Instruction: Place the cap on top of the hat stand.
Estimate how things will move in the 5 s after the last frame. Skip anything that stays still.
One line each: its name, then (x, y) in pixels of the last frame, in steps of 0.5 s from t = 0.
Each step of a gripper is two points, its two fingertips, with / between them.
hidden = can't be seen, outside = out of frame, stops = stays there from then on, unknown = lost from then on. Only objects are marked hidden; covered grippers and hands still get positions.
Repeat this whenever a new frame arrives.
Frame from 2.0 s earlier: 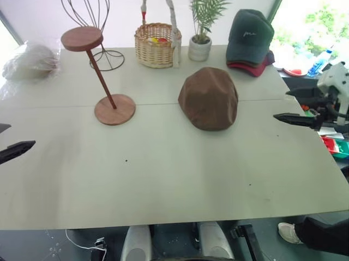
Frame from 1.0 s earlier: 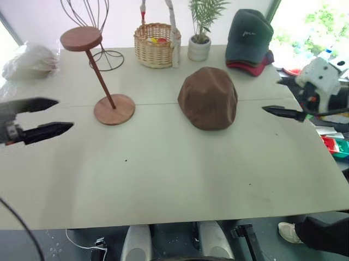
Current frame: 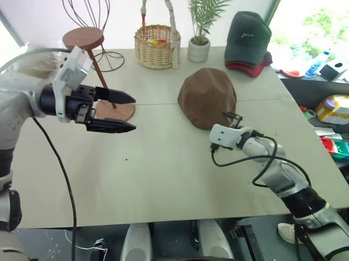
brown flat cap: (208, 98) (208, 98) (209, 99) (210, 98) (187, 73) (125, 12) (52, 8) (64, 36) (69, 51) (80, 49) (80, 49)
left gripper: (136, 101)/(137, 127) (137, 98)/(139, 124) (138, 96)/(140, 122) (138, 93)/(140, 118) (106, 80)/(117, 109) (27, 54)/(58, 94) (8, 68)/(41, 91) (0, 57)/(19, 79) (0, 49)/(22, 68) (28, 49)/(52, 69) (91, 53)/(109, 91)
right gripper: (222, 113)/(214, 134) (212, 101)/(209, 120) (214, 103)/(212, 118) (218, 106)/(216, 113) (201, 75)/(200, 82) (153, 3)/(152, 11) (82, 3)/(82, 10) (83, 25)/(85, 34) (87, 36)/(90, 64) (152, 57)/(150, 89) (206, 41)/(200, 63)

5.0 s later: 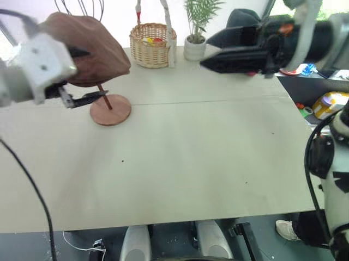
brown flat cap: (80, 49) (87, 45) (87, 47) (85, 48) (83, 46) (63, 27) (95, 46) (89, 43) (91, 58) (91, 58) (87, 58)
left gripper: (91, 53)/(109, 91) (125, 60)/(118, 66) (120, 60)/(113, 65) (110, 59)/(107, 64) (89, 47)/(90, 52) (59, 17)/(63, 30) (89, 49)/(87, 59) (77, 45)/(76, 55) (50, 50)/(79, 90) (63, 74)/(84, 103) (57, 71)/(69, 90)
right gripper: (206, 41)/(200, 63) (213, 33)/(207, 47) (210, 34)/(203, 47) (209, 35)/(200, 48) (207, 38)/(197, 53) (205, 47)/(195, 62) (213, 48)/(203, 62) (219, 47)/(208, 64) (213, 51)/(202, 66) (214, 46)/(204, 61) (214, 46)/(204, 61)

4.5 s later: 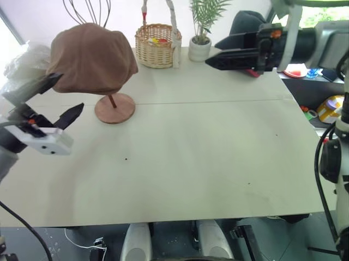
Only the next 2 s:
brown flat cap: (91, 58) (87, 58) (83, 57) (85, 62) (84, 63)
left gripper: (63, 74)/(84, 103) (57, 71)/(69, 90) (51, 68)/(53, 77) (47, 98)/(56, 112) (33, 125)/(50, 142)
right gripper: (214, 46)/(204, 61) (214, 46)/(204, 61) (214, 46)/(204, 61) (219, 49)/(211, 66) (225, 55)/(221, 74)

